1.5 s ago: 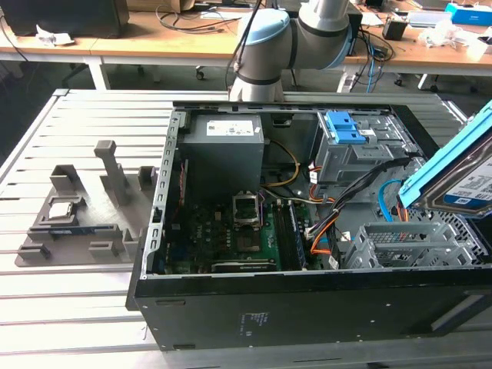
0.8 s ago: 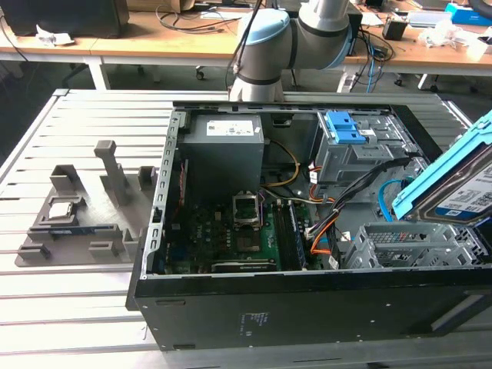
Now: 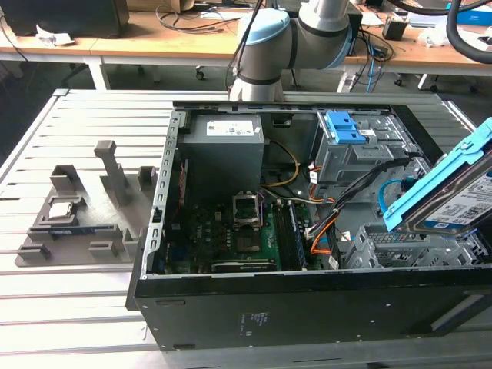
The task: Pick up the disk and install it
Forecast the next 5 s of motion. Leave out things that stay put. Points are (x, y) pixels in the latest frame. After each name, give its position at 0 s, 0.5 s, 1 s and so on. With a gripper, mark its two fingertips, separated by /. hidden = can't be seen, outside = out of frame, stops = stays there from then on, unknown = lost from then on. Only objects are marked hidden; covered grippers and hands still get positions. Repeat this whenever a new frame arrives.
hard disk in blue caddy: (477, 181) (475, 181) (474, 181) (472, 180) (471, 180) (466, 182) (461, 184) (456, 187) (451, 189) (447, 190) (452, 183)
gripper: (484, 153)/outside (478, 159)/outside (478, 160)/outside (478, 160)/outside (475, 158)/(490, 177) (471, 156)/(485, 175) (467, 159)/(481, 177) (460, 163)/(474, 182) (451, 167)/(464, 186) (449, 168)/(462, 187) (451, 164)/(465, 183)

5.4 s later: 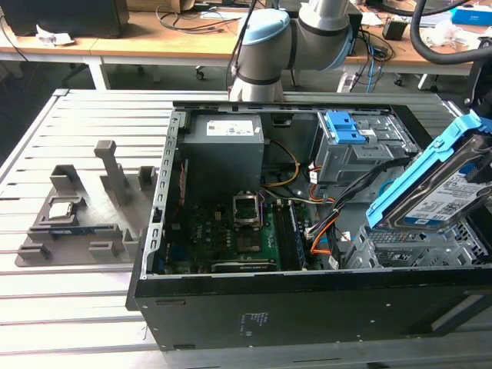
hard disk in blue caddy: (457, 175) (460, 174) (463, 173) (457, 173) (446, 174) (434, 175) (440, 176) (446, 177) (449, 179) (448, 182) (447, 185)
gripper: (458, 154)/(472, 173) (461, 149)/(476, 168) (463, 149)/(478, 168) (470, 149)/(485, 168) (466, 149)/(481, 168) (441, 152)/(455, 171) (436, 152)/(449, 171) (445, 152)/(459, 171) (456, 150)/(471, 169) (460, 150)/(475, 169) (457, 155)/(472, 174)

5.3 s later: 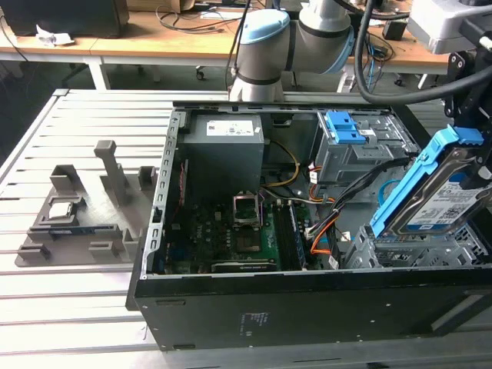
hard disk in blue caddy: (447, 187) (443, 192) (440, 193) (439, 191) (435, 197) (431, 203) (427, 208) (425, 212) (420, 219) (405, 242) (399, 251)
gripper: (455, 159)/(469, 178) (452, 166)/(466, 185) (451, 169)/(465, 187) (449, 164)/(463, 182) (447, 166)/(461, 184) (441, 175)/(454, 193) (439, 181)/(452, 199) (438, 185)/(450, 203) (437, 185)/(450, 203) (436, 183)/(452, 205) (430, 198)/(430, 198)

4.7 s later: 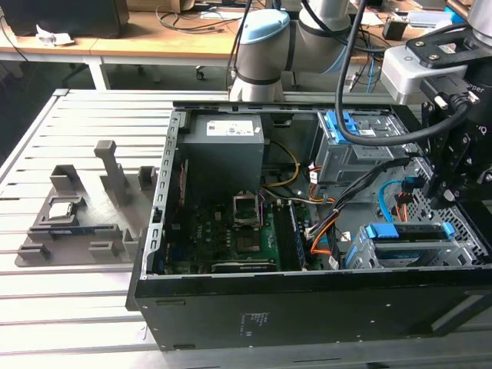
gripper: (435, 189)/(444, 202) (420, 200)/(420, 201) (411, 202)/(412, 202) (418, 201)/(418, 202) (445, 198)/(445, 198) (452, 197)/(452, 197) (452, 197)/(452, 197) (452, 197)/(452, 197) (447, 190)/(457, 204) (434, 177)/(443, 189) (427, 173)/(435, 185)

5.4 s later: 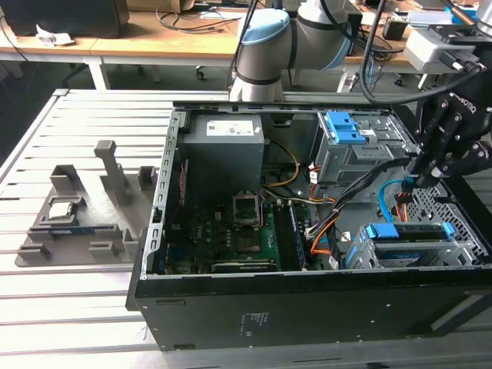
black power connector with orange wires: (404, 198) (404, 198) (404, 198) (404, 198) (404, 198) (402, 197) (403, 196) (416, 201) (423, 209) (427, 218) (428, 222)
gripper: (421, 169)/(428, 179) (415, 166)/(422, 177) (413, 168)/(420, 178) (414, 172)/(421, 182) (414, 173)/(422, 183) (417, 177)/(419, 180) (417, 177)/(419, 180) (423, 187)/(426, 190) (434, 204)/(437, 208) (433, 212)/(435, 216) (433, 213)/(436, 217)

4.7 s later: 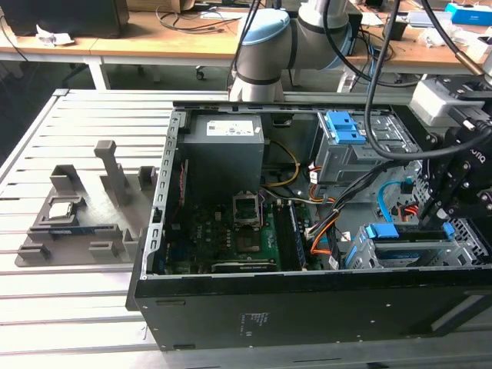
gripper: (433, 213)/(435, 217) (433, 213)/(435, 216) (431, 213)/(434, 216) (431, 213)/(434, 217) (431, 213)/(434, 217) (431, 213)/(434, 217) (430, 216)/(433, 220) (429, 216)/(432, 221) (431, 211)/(437, 219) (435, 202)/(437, 205) (445, 188)/(445, 189)

